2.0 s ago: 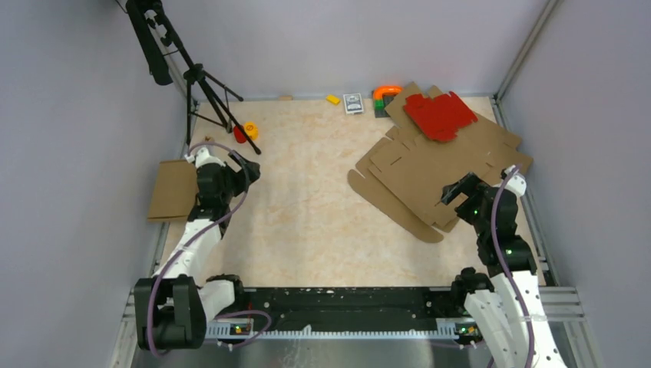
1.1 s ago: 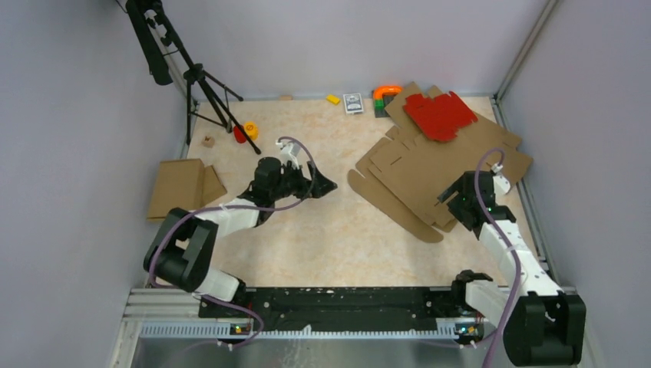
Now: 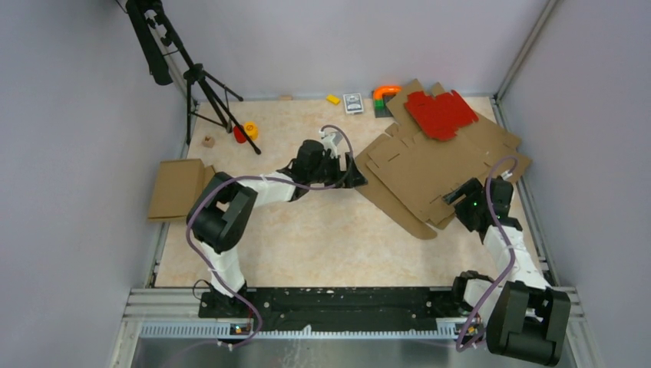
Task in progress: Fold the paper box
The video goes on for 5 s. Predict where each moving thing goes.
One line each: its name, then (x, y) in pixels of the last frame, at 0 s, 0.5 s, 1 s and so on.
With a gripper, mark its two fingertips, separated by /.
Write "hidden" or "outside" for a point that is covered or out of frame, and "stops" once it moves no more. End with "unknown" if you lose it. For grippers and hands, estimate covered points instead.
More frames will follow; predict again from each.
brown cardboard box blank: (436, 167) (435, 166) (435, 161) (435, 159) (434, 155) (430, 138) (426, 122) (389, 93) (367, 131) (354, 202) (345, 215)
red box blank: (440, 115) (440, 115) (443, 114) (445, 114) (445, 112) (448, 104) (448, 95) (446, 78) (448, 116) stops
robot's left gripper: (349, 181)/(367, 181) (358, 183)/(375, 182) (358, 184)/(375, 184) (358, 184)/(375, 184) (357, 184)/(374, 184) (350, 182)/(369, 183) (345, 174)/(364, 177) (327, 170)/(349, 172) (277, 162)/(304, 155) (277, 186)/(304, 180) (268, 216)/(295, 210)
robot's right gripper: (445, 198)/(458, 214) (438, 202)/(448, 216) (440, 191)/(445, 200) (435, 193)/(441, 206) (436, 199)/(438, 204) (446, 153)/(446, 153) (447, 138)/(447, 138) (401, 104)/(401, 104) (394, 176)/(394, 176) (388, 239)/(388, 239) (396, 237)/(397, 238)

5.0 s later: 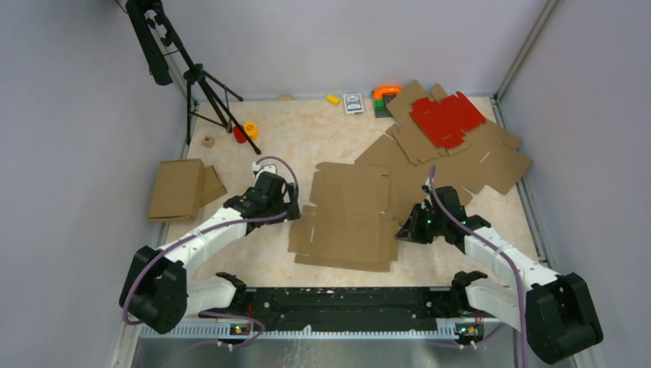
brown cardboard box blank: (345, 217) (345, 217) (345, 217) (345, 217) (348, 203) (351, 186) (346, 183) (342, 189) (339, 200) (335, 217) (333, 231)
robot's left gripper: (269, 217)/(296, 212) (286, 236)/(307, 233) (301, 229)/(301, 229) (277, 235)/(300, 231) (304, 221)/(304, 221) (289, 211)/(302, 211) (272, 187)/(291, 181) (292, 178)/(301, 173) (300, 173)/(300, 173) (298, 194)/(298, 194) (290, 211)/(290, 211)
robot's right gripper: (396, 236)/(398, 236) (391, 230)/(399, 233) (392, 231)/(400, 233) (391, 234)/(403, 238) (397, 236)/(397, 237) (396, 208)/(397, 208) (387, 204)/(387, 204) (383, 208)/(383, 208) (382, 209)/(384, 209) (385, 212)/(407, 210) (321, 227)/(344, 216)

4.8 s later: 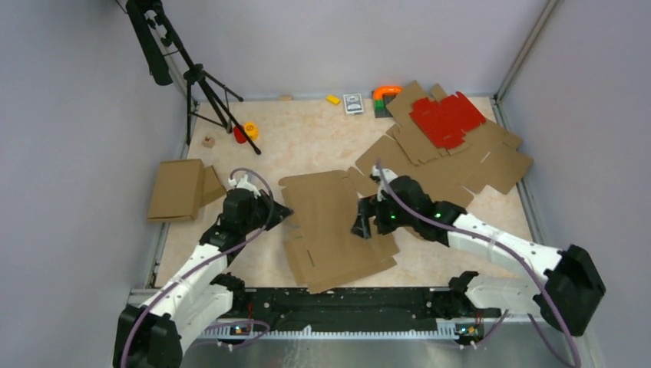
brown cardboard box blank: (334, 230) (332, 233) (332, 233) (347, 233) (347, 233) (347, 233) (349, 232) (351, 231) stops
robot's left gripper: (291, 210)/(291, 210) (289, 214)/(289, 214) (290, 213)/(290, 213) (289, 214)/(289, 214) (284, 227)/(298, 218) (293, 226)/(302, 219) (303, 216)/(303, 216) (303, 210)/(303, 210) (303, 212)/(303, 212) (302, 213)/(302, 213) (296, 219)/(296, 219)
robot's right gripper: (352, 229)/(373, 221) (286, 229)/(309, 216) (285, 237)/(307, 224) (304, 231)/(320, 222) (324, 234)/(341, 227) (342, 241)/(359, 236) (337, 247)/(353, 242) (299, 239)/(322, 227) (314, 235)/(328, 228) (330, 230)/(339, 227) (299, 244)/(323, 228)

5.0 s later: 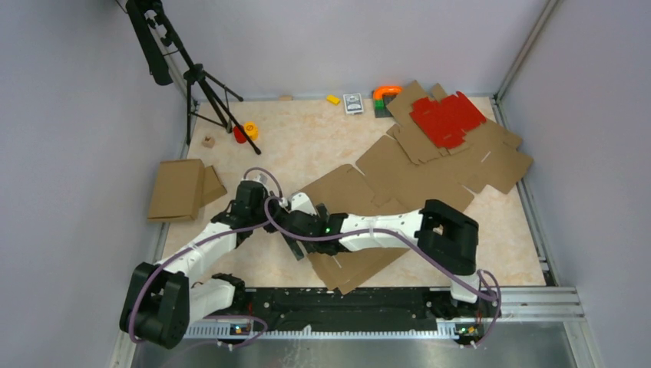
brown cardboard box blank: (351, 226) (351, 226) (355, 223) (359, 216) (357, 220) (355, 224) (355, 225) (355, 225) (355, 225) (349, 222) (313, 215)
robot's left gripper: (296, 219)/(296, 219) (291, 220)/(291, 220) (292, 221)/(292, 221) (293, 221)/(293, 221) (300, 226)/(300, 226) (302, 240)/(302, 240) (312, 245)/(312, 245) (321, 237)/(321, 237) (328, 235)/(328, 235) (326, 232)/(326, 232) (312, 236)/(312, 236)
robot's right gripper: (299, 245)/(323, 230) (310, 244)/(327, 234) (316, 242)/(329, 236) (327, 233)/(334, 231) (337, 227)/(338, 226) (341, 228)/(342, 228) (352, 235)/(353, 235) (350, 235)/(351, 235) (349, 236)/(349, 236) (343, 235)/(343, 234) (317, 224)/(318, 224)

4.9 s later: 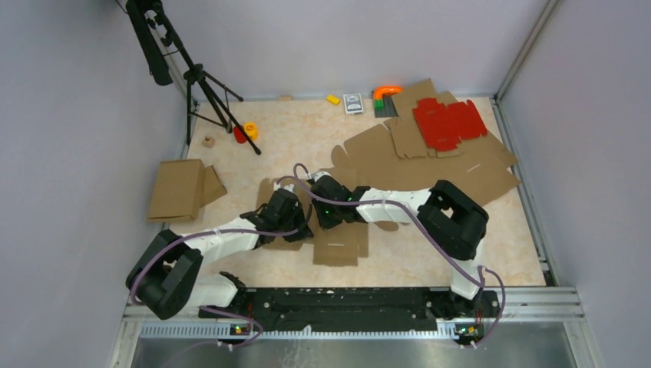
brown cardboard box blank: (313, 215) (307, 216) (303, 218) (302, 220) (301, 221) (301, 223) (301, 224) stops
robot's right gripper: (320, 225)/(320, 225) (331, 222)/(332, 221) (379, 239)/(380, 239) (368, 247)/(368, 247) (361, 239)/(362, 239) (360, 234)/(360, 234) (360, 230)/(360, 230) (358, 226)/(358, 226) (352, 218)/(352, 218) (349, 216)/(349, 216) (361, 227)/(361, 227)

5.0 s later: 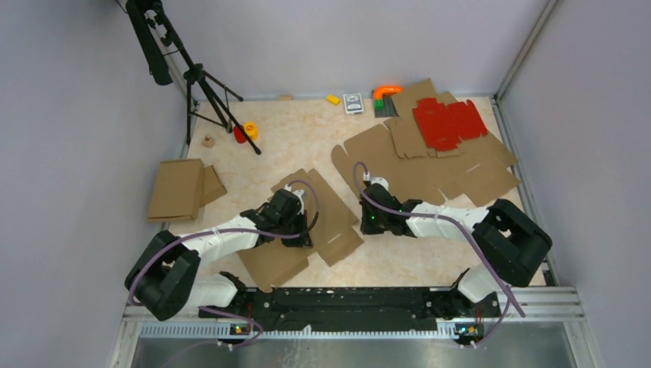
robot's left gripper: (312, 245)/(312, 245) (312, 246)/(312, 246) (312, 245)/(312, 245) (310, 244)/(313, 244) (325, 212)/(325, 212) (319, 213)/(319, 213) (319, 214)/(319, 214) (322, 214)/(322, 214) (339, 224)/(339, 224) (338, 217)/(338, 217) (294, 185)/(294, 185)
robot's right gripper: (362, 228)/(362, 228) (360, 223)/(360, 223) (349, 216)/(350, 216) (361, 215)/(366, 214) (378, 237)/(378, 237) (358, 227)/(359, 227) (349, 222)/(349, 222) (348, 220)/(348, 220) (356, 240)/(356, 240) (356, 241)/(356, 241) (362, 236)/(363, 236)

